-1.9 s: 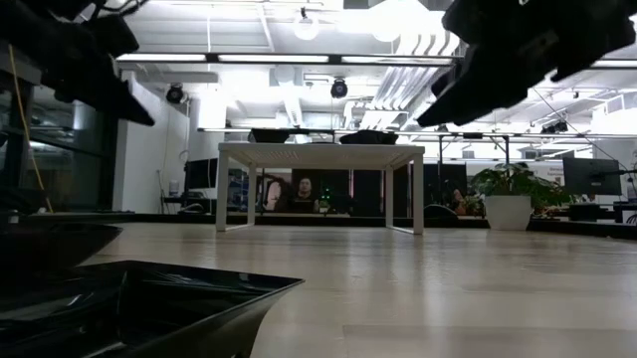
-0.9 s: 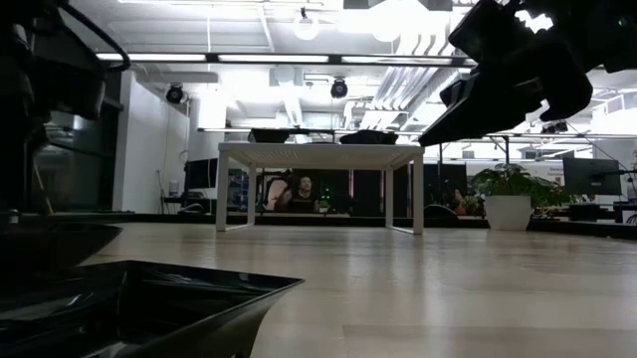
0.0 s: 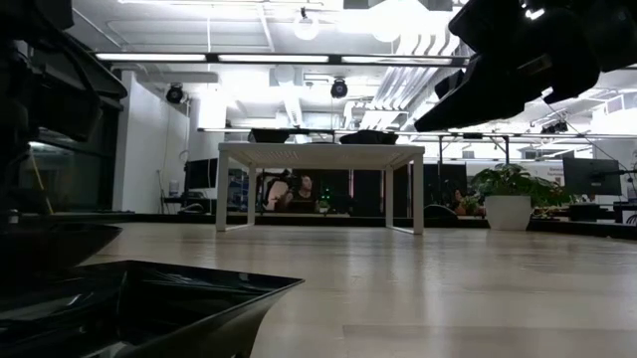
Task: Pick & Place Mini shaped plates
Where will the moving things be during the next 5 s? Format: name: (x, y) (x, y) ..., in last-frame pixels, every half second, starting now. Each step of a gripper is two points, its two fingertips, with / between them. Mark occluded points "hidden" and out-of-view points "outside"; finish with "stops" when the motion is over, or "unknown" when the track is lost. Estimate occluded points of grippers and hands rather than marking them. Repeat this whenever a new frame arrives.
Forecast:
small black square dish: hidden hidden hidden (30, 222) (84, 185) (175, 123) (224, 110) (264, 87) (269, 95) (276, 112) (269, 117)
robot's left gripper: outside outside outside outside (62, 151)/(62, 151) (167, 112)/(167, 112) (215, 105)/(215, 105) (251, 84)/(251, 84) (258, 91)/(258, 90) (259, 110)/(259, 110) (255, 113)/(255, 113)

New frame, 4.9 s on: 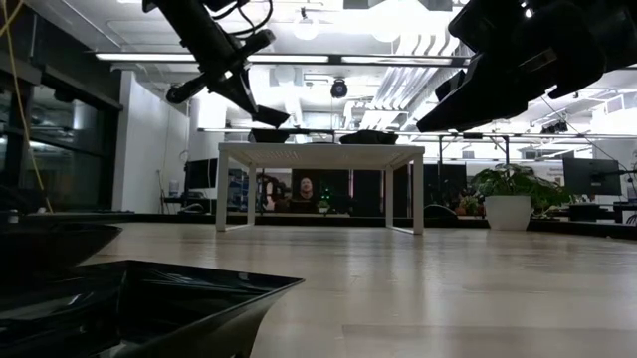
small black square dish: (270, 116) (268, 121) (267, 126) (266, 128) (266, 129) (266, 130) (266, 130) (266, 130) (266, 130) (269, 132) (270, 134)
robot's left gripper: (255, 113)/(255, 113) (254, 113)/(254, 113) (249, 116)/(254, 114) (252, 114)/(257, 111) (256, 115)/(261, 113) (233, 107)/(237, 106) (229, 109)/(231, 109) (231, 119)/(231, 121) (236, 133)/(236, 134) (250, 131)/(250, 131) (247, 130)/(247, 131)

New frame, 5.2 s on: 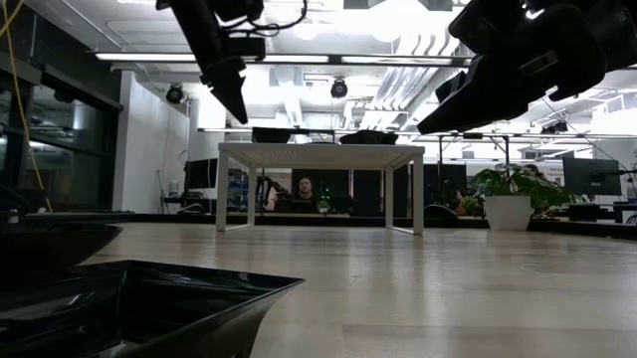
robot's left gripper: (245, 123)/(245, 123) (278, 102)/(277, 101) (283, 132)/(282, 132) (270, 139)/(270, 140) (266, 127)/(265, 127) (215, 100)/(212, 99) (163, 130)/(158, 130) (133, 140)/(124, 138) (84, 182)/(49, 174) (62, 240)/outside (43, 241)/(1, 237)
robot's right gripper: (418, 129)/(418, 129) (418, 129)/(418, 129) (418, 130)/(418, 130) (419, 131)/(419, 131) (420, 132)/(419, 132) (420, 133)/(420, 133) (429, 138)/(428, 138) (456, 149)/(449, 152) (469, 145)/(450, 154) stops

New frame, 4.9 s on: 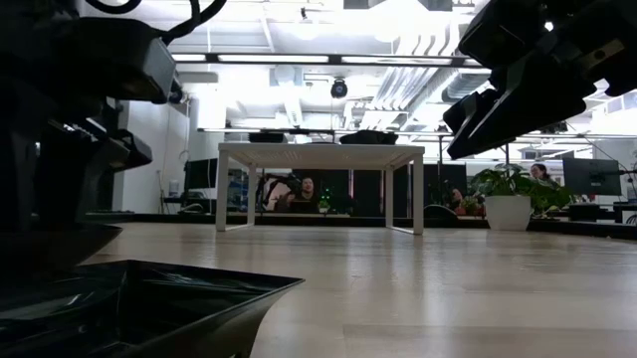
black rounded shallow plate: (48, 247) (40, 248) (89, 233) (211, 175) (246, 136) (281, 96) (309, 65) (309, 64) (309, 64) (313, 67) (313, 53)
robot's left gripper: (49, 242)/outside (27, 238)/(24, 238) (73, 227)/(73, 227) (232, 122)/(232, 122) (274, 20)/(274, 20) (277, 29)/(277, 29) (284, 42)/(284, 42) (284, 42)/(284, 42) (285, 42)/(285, 42) (296, 48)/(296, 48) (308, 42)/(317, 54)
robot's right gripper: (469, 145)/(450, 154) (469, 145)/(450, 154) (467, 145)/(449, 154) (451, 135)/(437, 142) (407, 57)/(399, 67) (369, 29)/(374, 39) (350, 43)/(357, 52) (335, 54)/(342, 63) (337, 60)/(340, 63) (341, 67)/(341, 67) (338, 59)/(338, 59)

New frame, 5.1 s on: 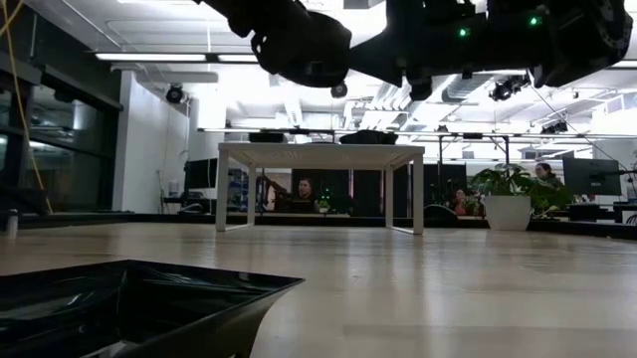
black rounded shallow plate: (313, 50) (317, 58) (322, 65) (332, 71) (332, 71) (321, 79) (311, 103) (311, 116) (316, 125) (318, 129) (316, 132)
robot's left gripper: (307, 41)/(317, 55) outside (233, 5)/(242, 19) (259, 63)/(267, 75) (249, 49)/(258, 63) (208, 12)/(218, 27) (174, 6)/(187, 21) (167, 10)/(181, 22) stops
robot's right gripper: (339, 58)/(339, 58) (347, 76)/(347, 76) (338, 62)/(338, 62) (346, 69)/(346, 69) (348, 65)/(348, 65) (344, 83)/(344, 83) (327, 107)/(327, 107) (335, 120)/(335, 120) (339, 125)/(339, 125) (340, 125)/(340, 125) (337, 131)/(337, 131)

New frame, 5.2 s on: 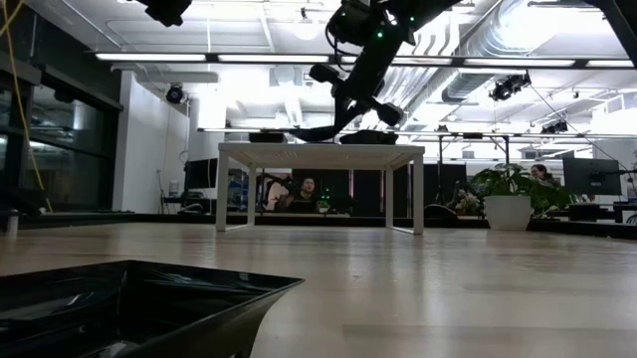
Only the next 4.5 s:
robot's left gripper: (168, 11)/(182, 23) (168, 11)/(182, 23) (167, 12)/(181, 25) (177, 20)/(189, 31) (189, 27)/(197, 36) (194, 29)/(200, 35) (194, 37)/(198, 42) (193, 40)/(196, 44) stops
robot's right gripper: (336, 132)/(336, 132) (335, 132)/(338, 134) (329, 122)/(339, 128) (335, 72)/(345, 80) (384, 25)/(391, 31) outside/(395, 6) (289, 37)/(300, 77) (210, 164)/(239, 202) (200, 234)/(234, 259) (197, 269)/(231, 287)

